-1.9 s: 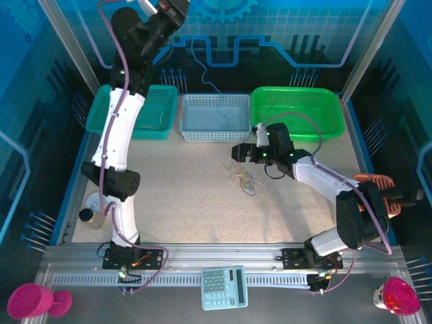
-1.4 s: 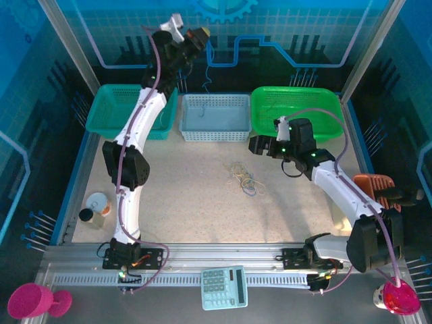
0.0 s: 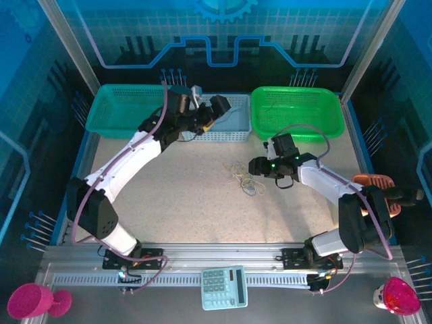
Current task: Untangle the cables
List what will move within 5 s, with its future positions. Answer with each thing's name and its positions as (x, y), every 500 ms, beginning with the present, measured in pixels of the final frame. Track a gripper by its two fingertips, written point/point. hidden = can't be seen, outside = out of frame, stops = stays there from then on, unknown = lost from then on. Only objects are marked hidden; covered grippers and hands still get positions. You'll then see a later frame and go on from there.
blue cable: (248, 186) (248, 186) (251, 179) (252, 171) (251, 165) (251, 158) (249, 157) (246, 156) (241, 152) (240, 141) (242, 124)
white cable: (241, 176) (241, 176) (242, 174) (244, 171) (247, 167) (249, 163) (248, 163) (247, 164) (245, 166) (243, 172) (242, 169)
white cable: (250, 183) (250, 183) (250, 179) (250, 176) (249, 173) (249, 171) (248, 171) (246, 173) (245, 175) (246, 181) (247, 176)
yellow cable: (242, 176) (242, 176) (242, 173) (243, 169) (245, 167) (247, 164) (246, 165) (244, 166) (242, 169) (241, 178) (241, 176)
robot's left gripper: (214, 121)/(229, 107) (226, 131)/(240, 108) (233, 129)/(247, 102) (246, 126)/(262, 99) (241, 131)/(256, 106) (214, 149)/(227, 132) (228, 150)/(245, 154) (241, 151)/(253, 157) (246, 160)/(248, 160) (239, 175)/(242, 175) (240, 176)/(242, 176)
robot's right gripper: (251, 169)/(263, 171) (252, 174)/(259, 175) (256, 165)/(257, 165) (259, 152)/(259, 152) (260, 143)/(261, 143) (257, 139)/(258, 139) (254, 139)/(254, 139) (248, 140)/(249, 140) (246, 130)/(246, 131) (254, 98)/(254, 99) (256, 66)/(256, 67)

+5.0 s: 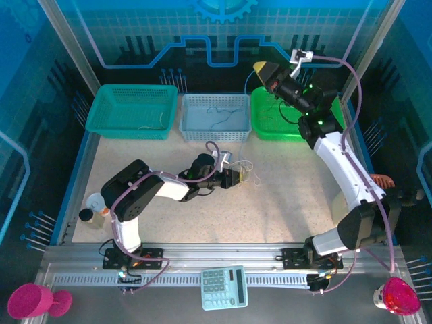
blue cable: (242, 124) (242, 113) (236, 103) (230, 94) (226, 91) (227, 114) (228, 121) (227, 122) stops
robot's left gripper: (240, 176)/(242, 176) (240, 177)/(240, 178) (239, 179)/(240, 179) (239, 179)/(241, 179) (239, 176)/(244, 176) (236, 169)/(245, 171) (230, 162)/(241, 165) (206, 151)/(221, 151) (197, 151)/(214, 150) (194, 153)/(213, 150) (202, 154)/(221, 150)
robot's right gripper: (256, 66)/(256, 66) (258, 52)/(258, 52) (266, 20)/(266, 20) (254, 34)/(254, 34) (238, 54)/(239, 55) (227, 91)/(228, 91) (225, 108)/(226, 108) (219, 109)/(231, 112) (223, 102)/(237, 105) (245, 142)/(258, 146) (252, 161)/(259, 162)

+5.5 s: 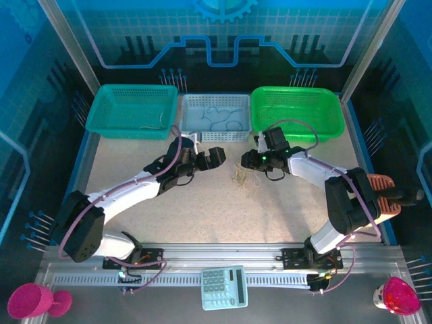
white cable: (242, 171) (242, 171) (241, 171) (241, 170) (240, 164) (240, 156) (238, 154) (238, 154) (234, 153) (237, 149) (240, 150)
robot's left gripper: (205, 158)/(224, 154) (206, 158)/(224, 154) (206, 158)/(224, 154) (206, 158)/(225, 154) (207, 157)/(226, 154) (212, 157)/(230, 159) (223, 158)/(241, 163) (231, 160)/(238, 162) (229, 173)/(230, 173) (228, 176)/(228, 176) (226, 177)/(231, 178)
robot's right gripper: (242, 163)/(248, 164) (241, 163)/(247, 164) (239, 164)/(244, 165) (241, 164)/(241, 164) (241, 151)/(242, 151) (244, 137)/(244, 137) (243, 135)/(243, 135) (243, 133)/(244, 133) (244, 130)/(244, 130) (256, 120)/(256, 120) (256, 119)/(256, 119)

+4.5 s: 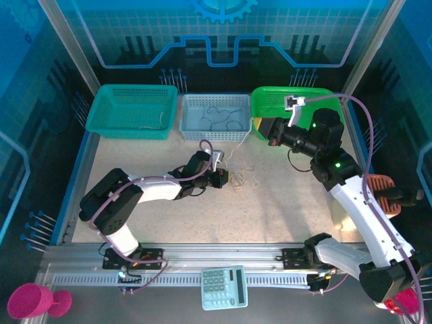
white cable: (237, 149) (240, 150) (240, 149) (239, 149) (238, 149) (237, 151) (236, 147) (223, 131) (201, 109) (180, 87) (159, 89)
yellow cable: (236, 176) (235, 176) (234, 176) (232, 177) (232, 177) (232, 177) (232, 177) (231, 178) (230, 180) stops
yellow cable: (237, 184) (237, 184) (236, 186) (236, 187) (236, 188) (236, 188) (235, 188) (233, 190) (231, 191) stops
robot's left gripper: (228, 176)/(228, 176) (226, 177)/(232, 178) (219, 170)/(233, 173) (211, 145)/(227, 153) (230, 126)/(241, 134) (239, 127)/(246, 133) (242, 123)/(242, 123) (235, 90)/(235, 90) (234, 61)/(234, 61) (186, 39)/(186, 39) (146, 46)/(147, 46)
robot's right gripper: (256, 120)/(256, 120) (256, 119)/(256, 119) (253, 113)/(254, 113) (249, 115)/(249, 115) (241, 121)/(242, 121) (238, 123)/(238, 123) (237, 125)/(242, 121) (237, 141)/(250, 136) (229, 149)/(241, 148) (231, 151)/(245, 149) (237, 147)/(253, 146)

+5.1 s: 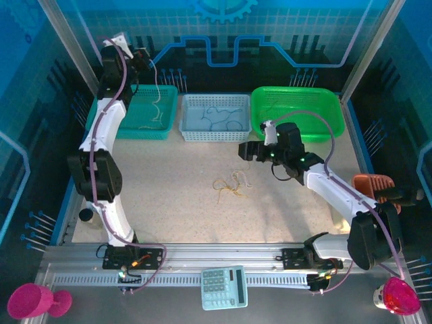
white cable: (155, 91) (155, 109) (148, 115) stops
white cable: (240, 180) (240, 180) (240, 180) (240, 180) (240, 178) (241, 173) (243, 165) (244, 159) (244, 155) stops
yellow cable: (228, 182) (228, 182) (228, 182) (228, 182) (229, 181) (231, 178) (232, 171) (234, 166) stops
robot's left gripper: (144, 51)/(144, 51) (145, 77)/(146, 76) (125, 89)/(145, 78) (143, 97)/(162, 85) (181, 126)/(198, 114) (193, 128)/(209, 116) (206, 131)/(220, 119) (215, 140)/(228, 129) (220, 145)/(231, 135) (222, 149)/(231, 142) (226, 149)/(234, 146)
robot's right gripper: (239, 148)/(255, 147) (244, 148)/(259, 147) (247, 151)/(262, 150) (248, 165)/(262, 165) (244, 178)/(254, 179) (249, 178)/(249, 178) (249, 160)/(250, 160) (249, 159)/(249, 159) (251, 153)/(252, 153) stops

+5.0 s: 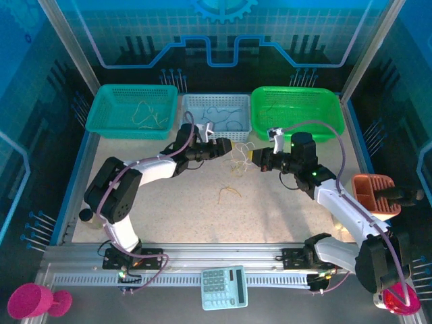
white cable: (242, 154) (243, 154) (243, 154) (245, 157) (243, 156) (222, 137) (249, 148) (235, 135) (212, 128) (214, 120) (225, 123)
yellow cable: (236, 165) (237, 165) (237, 166) (234, 159) (236, 184) stops
robot's left gripper: (226, 149)/(234, 146) (232, 153)/(239, 151) (237, 153)/(239, 152) (230, 141)/(230, 141) (228, 118)/(228, 118) (228, 104)/(228, 104) (232, 101)/(232, 101) (230, 83)/(230, 83) (207, 50)/(207, 50) (198, 42)/(198, 41) (211, 45)/(211, 45)
robot's right gripper: (249, 153)/(249, 153) (249, 153)/(249, 153) (249, 153)/(249, 153) (255, 163)/(255, 163) (253, 175)/(257, 176) (251, 162)/(265, 162) (234, 136)/(249, 133) (240, 158)/(242, 158) (245, 169)/(247, 169) (238, 159)/(252, 159) (220, 137)/(236, 131)

